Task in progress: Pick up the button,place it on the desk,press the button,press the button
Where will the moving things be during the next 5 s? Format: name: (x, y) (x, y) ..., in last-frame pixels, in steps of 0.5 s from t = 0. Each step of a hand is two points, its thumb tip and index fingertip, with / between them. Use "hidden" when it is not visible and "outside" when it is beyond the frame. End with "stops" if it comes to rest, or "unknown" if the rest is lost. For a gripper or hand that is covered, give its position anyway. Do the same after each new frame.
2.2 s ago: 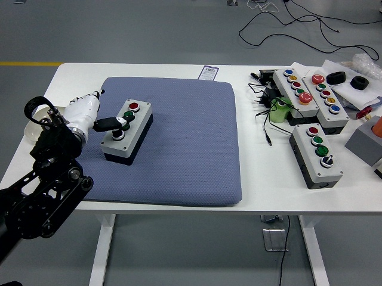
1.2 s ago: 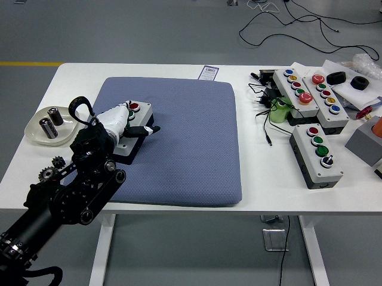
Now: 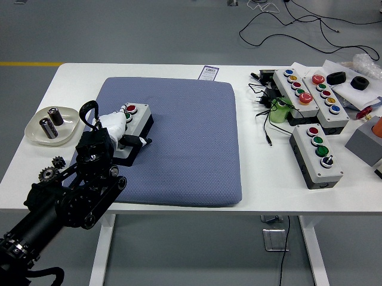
grey button box with red and green buttons: (127, 134) (123, 133) (123, 133) (133, 132) (145, 137) (153, 145) (158, 151) stops
white and black robot hand: (151, 141)/(125, 106) (143, 136)/(118, 106) (136, 138)/(116, 108) (146, 137)/(133, 106) (154, 148)/(154, 112) (158, 160)/(167, 122) (163, 166)/(174, 130) (163, 167)/(175, 131) (162, 166)/(176, 122) (174, 137)/(175, 93) (183, 126)/(173, 98)

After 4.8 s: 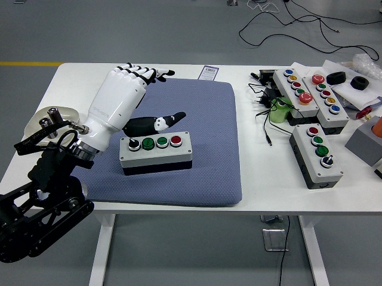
white and black robot hand: (184, 114)/(174, 73) (182, 143)/(171, 135) (174, 143)/(164, 135) (175, 148)/(164, 140) (173, 149)/(162, 140) (176, 140)/(166, 130) (185, 142)/(175, 135) (186, 150)/(176, 140) (169, 122)/(162, 111) (111, 81)/(117, 74) (56, 83)/(74, 86)

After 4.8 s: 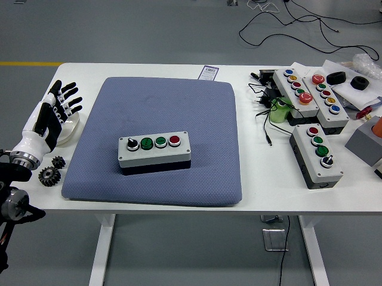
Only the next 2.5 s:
white and black robot hand: (59, 82)/(75, 84) (50, 85)/(72, 89) (54, 88)/(76, 92) (52, 89)/(74, 93) stops

